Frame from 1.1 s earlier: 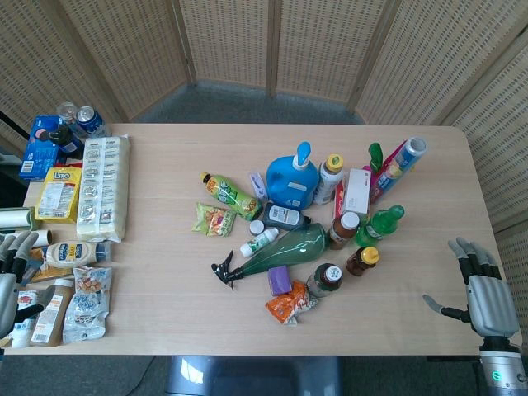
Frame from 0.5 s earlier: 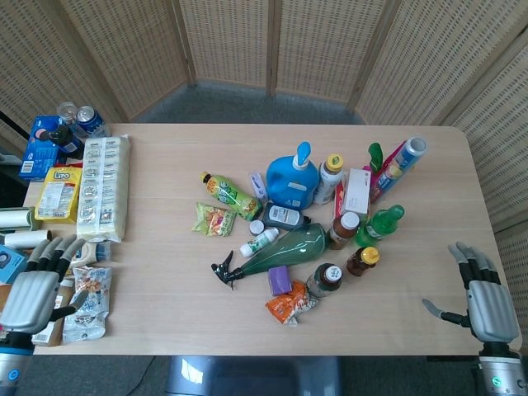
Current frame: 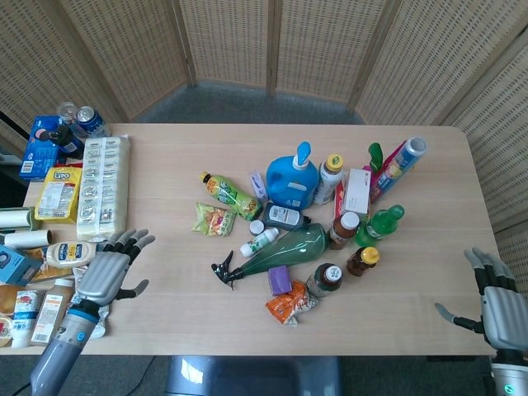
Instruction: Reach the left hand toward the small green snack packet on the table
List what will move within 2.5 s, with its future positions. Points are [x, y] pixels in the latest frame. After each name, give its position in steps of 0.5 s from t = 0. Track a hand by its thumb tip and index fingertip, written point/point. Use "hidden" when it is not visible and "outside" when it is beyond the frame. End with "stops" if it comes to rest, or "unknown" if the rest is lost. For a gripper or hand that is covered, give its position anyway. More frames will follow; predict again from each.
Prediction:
small green snack packet: [214, 219] [214, 219] [214, 219] [216, 221] [215, 230] [204, 229]
left hand: [148, 281]/[154, 238] [159, 252]/[167, 213] [182, 245]/[188, 209] [204, 240]/[214, 205] [210, 240]/[214, 219] [200, 238]/[200, 219]
right hand: [436, 304]/[465, 251] [445, 306]/[477, 254] [455, 308]/[491, 257] [464, 310]/[503, 261] [469, 311]/[510, 263] [457, 308]/[493, 258]

